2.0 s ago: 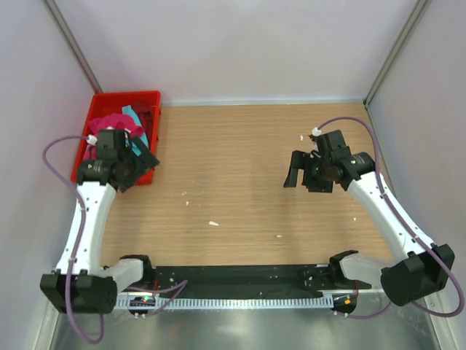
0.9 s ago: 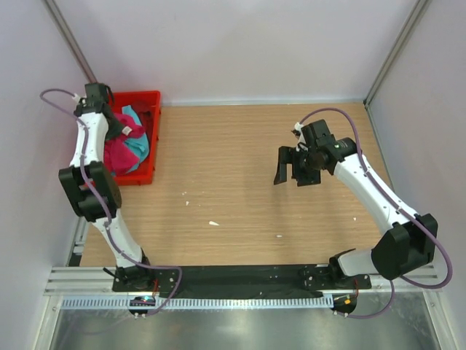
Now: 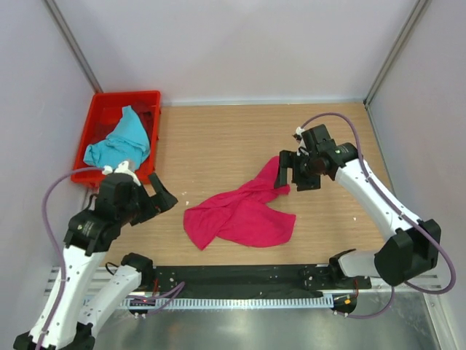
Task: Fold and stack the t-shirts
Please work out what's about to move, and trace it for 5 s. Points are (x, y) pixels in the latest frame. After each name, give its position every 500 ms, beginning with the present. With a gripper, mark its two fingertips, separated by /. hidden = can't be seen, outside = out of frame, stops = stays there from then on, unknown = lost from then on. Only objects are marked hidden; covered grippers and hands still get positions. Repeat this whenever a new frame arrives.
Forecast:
pink t-shirt: (243, 212) (243, 212) (244, 212) (259, 194) (272, 180) (263, 188) (271, 176) (271, 176) (269, 176) (266, 178) (265, 179)
robot's left gripper: (153, 210)/(176, 198) (192, 219)/(215, 215) (187, 227)/(208, 223) (201, 209)/(201, 209) (166, 171)/(166, 171) (184, 143)/(185, 144) (171, 170)/(194, 173) (188, 215)/(209, 213) (212, 208)/(212, 208) (193, 174)/(210, 169) (191, 221)/(202, 218)
robot's right gripper: (275, 186)/(296, 189) (271, 189)/(290, 192) (276, 183)/(276, 183) (309, 159)/(309, 159) (364, 153)/(364, 153) (332, 133)/(332, 133) (319, 166)/(339, 173) (325, 202)/(341, 210) (328, 206)/(342, 214) (324, 198)/(338, 206) (320, 207)/(332, 214)

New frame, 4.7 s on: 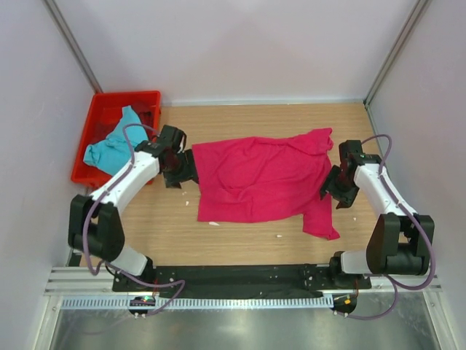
pink t-shirt: (265, 179) (265, 179) (264, 179) (261, 177) (251, 179) (251, 179) (251, 179) (250, 166) (278, 169) (282, 193) (260, 214)
robot's left gripper: (183, 187)/(199, 182) (194, 220)/(205, 217) (196, 218)/(205, 215) (194, 214)/(194, 214) (171, 203)/(171, 203) (171, 201)/(171, 201) (172, 202)/(172, 202) (168, 183)/(168, 183) (165, 158)/(165, 158) (136, 163)/(137, 163) (165, 120)/(165, 120)
robot's right gripper: (323, 199)/(337, 207) (320, 207)/(331, 213) (320, 206)/(331, 213) (318, 206)/(329, 213) (304, 214)/(311, 218) (303, 238)/(309, 241) (303, 242)/(304, 242) (324, 170)/(324, 170) (391, 150)/(391, 150) outside (389, 120)/(389, 120)

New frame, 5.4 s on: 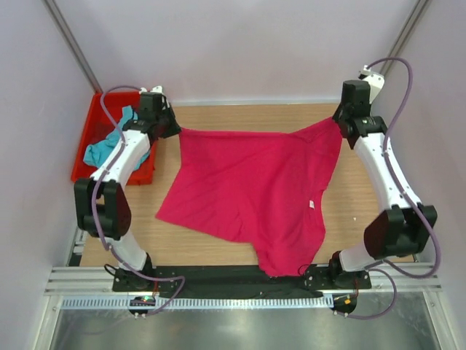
pink t-shirt: (256, 188) (262, 162) (279, 141) (282, 140) (272, 174) (267, 176) (264, 169) (262, 162) stops
robot's left gripper: (180, 129)/(180, 129) (189, 120)/(189, 120) (178, 95)/(179, 95) (123, 100)/(123, 100) (157, 100)/(157, 100) (192, 133)/(192, 133) (180, 113)/(196, 108) (194, 134)/(206, 132) (191, 182)/(201, 181) (191, 182)/(201, 181) (188, 185)/(199, 184)
robot's right gripper: (344, 114)/(344, 114) (336, 106)/(336, 106) (392, 84)/(392, 84) outside (401, 78)/(401, 78) (333, 113)/(333, 113) (322, 90)/(337, 99) (310, 148)/(326, 156) (299, 199)/(305, 202) (307, 197)/(321, 203) (315, 217)/(321, 222)

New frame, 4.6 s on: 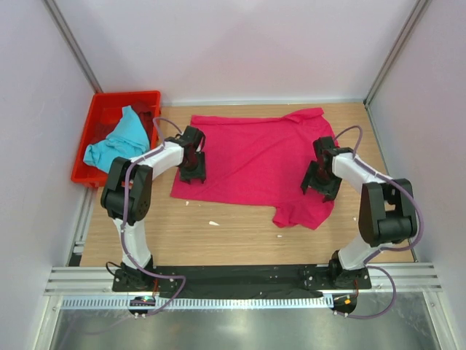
robot's left gripper: (191, 182)/(202, 181) (187, 184)/(198, 183) (183, 189)/(195, 188) (180, 190)/(191, 188) (180, 191)/(191, 190) (178, 191)/(189, 189) (177, 190)/(188, 188) (176, 190)/(188, 188) (166, 193)/(175, 190) (166, 197)/(176, 194) (172, 196)/(173, 196)
robot's right gripper: (306, 193)/(324, 201) (315, 225)/(321, 231) (314, 227)/(315, 227) (314, 210)/(314, 210) (315, 196)/(320, 199) (314, 216)/(319, 220) (312, 217)/(316, 220) (313, 218)/(313, 218) (326, 220)/(326, 220) (327, 222)/(327, 222) (328, 224)/(328, 224)

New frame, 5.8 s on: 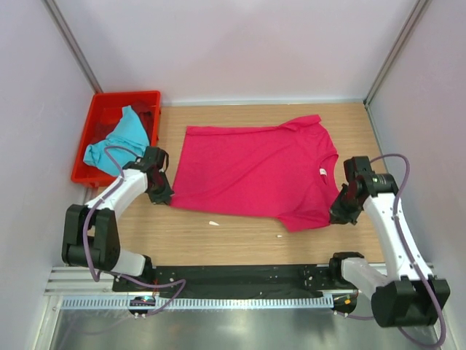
pink t-shirt: (261, 172) (260, 170) (259, 167) (259, 165) (258, 162) (258, 161) stops
robot's left gripper: (168, 203)/(168, 203) (170, 192)/(171, 192) (171, 190)/(171, 190) (171, 191)/(171, 191) (170, 190)/(170, 190) (171, 187)/(171, 187) (172, 183)/(172, 183) (173, 178)/(173, 178) (175, 174)/(175, 174) (176, 173)/(176, 172) (172, 173)/(180, 170)
robot's right gripper: (332, 221)/(332, 221) (320, 184)/(320, 184) (311, 169)/(311, 169) (306, 158)/(306, 158) (305, 147)/(305, 147) (310, 143)/(310, 143) (316, 140)/(316, 140) stops

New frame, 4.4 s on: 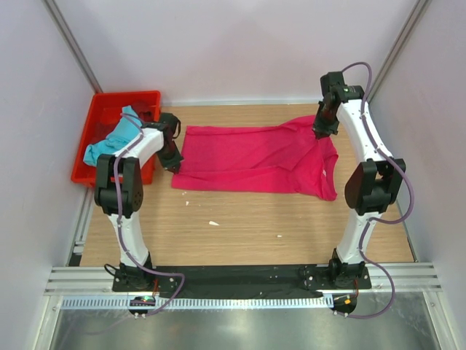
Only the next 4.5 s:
robot's left gripper: (176, 172)/(176, 172) (175, 172)/(178, 171) (174, 167)/(180, 164) (182, 180)/(186, 178) (181, 187)/(185, 185) (177, 184)/(187, 181) (181, 183)/(187, 181) (182, 185)/(187, 184) stops
robot's right gripper: (318, 137)/(318, 137) (319, 138)/(319, 138) (320, 140)/(320, 140) (323, 152)/(323, 152) (316, 138)/(316, 138) (313, 145)/(328, 151) (341, 197)/(349, 203) (334, 194)/(340, 198) (336, 198)/(336, 198) (344, 206)/(351, 210)

